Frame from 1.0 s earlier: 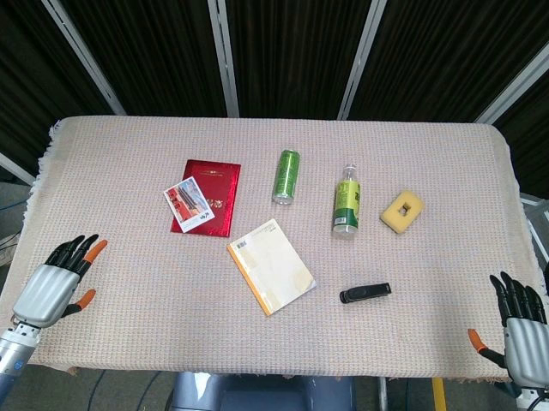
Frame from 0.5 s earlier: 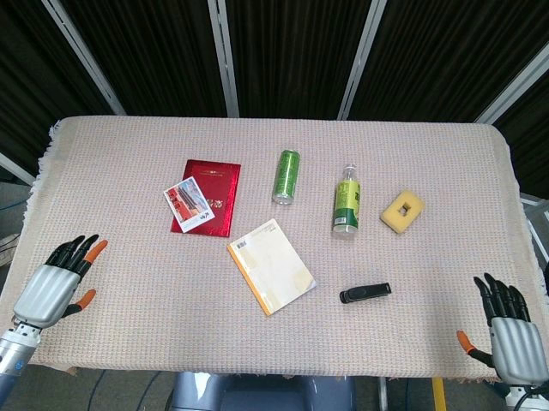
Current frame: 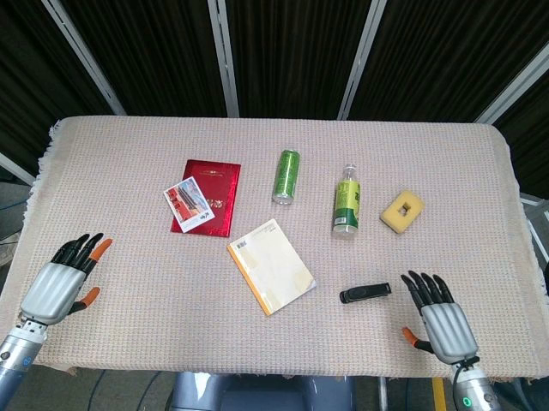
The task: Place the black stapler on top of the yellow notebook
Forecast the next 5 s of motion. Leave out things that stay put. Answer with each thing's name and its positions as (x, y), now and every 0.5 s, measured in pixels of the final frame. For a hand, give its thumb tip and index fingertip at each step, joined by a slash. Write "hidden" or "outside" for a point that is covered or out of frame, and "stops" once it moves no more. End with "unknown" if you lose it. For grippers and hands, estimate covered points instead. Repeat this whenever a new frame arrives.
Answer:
black stapler: (365, 293) (365, 293) (365, 293) (365, 293) (369, 293) (369, 291) (341, 288) (298, 285) (282, 273) (275, 270) (277, 270)
left robot hand: (98, 289)/(111, 240) (96, 286)/(107, 237) (97, 287)/(109, 238) (96, 286)/(109, 237) (95, 286)/(107, 237) (95, 287)/(107, 237) (95, 286)/(107, 237) (91, 283)/(101, 233) (88, 278)/(97, 229) stops
right robot hand: (404, 329)/(402, 276) (369, 315)/(361, 271) (362, 303)/(359, 277) (357, 299)/(356, 281) (358, 298)/(361, 283) (359, 296)/(361, 281) (331, 293)/(333, 278) (287, 290)/(287, 274) (271, 277)/(271, 262) (263, 275)/(263, 260) (269, 275)/(268, 254)

